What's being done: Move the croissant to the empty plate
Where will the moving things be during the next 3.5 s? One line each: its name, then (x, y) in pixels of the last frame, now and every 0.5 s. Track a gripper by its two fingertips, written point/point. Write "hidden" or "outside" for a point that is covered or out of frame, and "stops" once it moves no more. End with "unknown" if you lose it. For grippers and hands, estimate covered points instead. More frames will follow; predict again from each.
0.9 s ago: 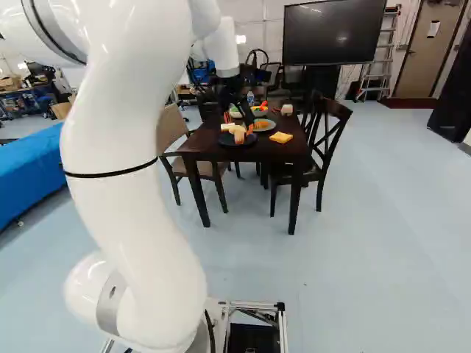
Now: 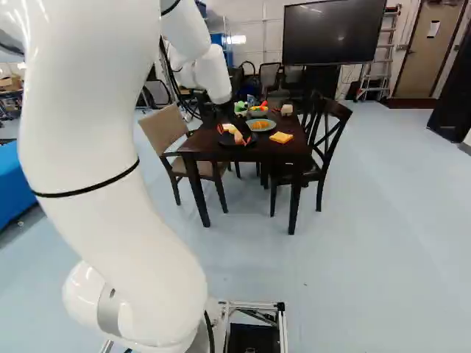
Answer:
black gripper with orange fingertips: (221, 133)/(245, 145) (200, 149)/(226, 152) (183, 165)/(209, 160) (180, 183)/(201, 172) (177, 201)/(194, 184) (174, 209)/(192, 193) (172, 216)/(190, 202) (170, 223)/(188, 211)

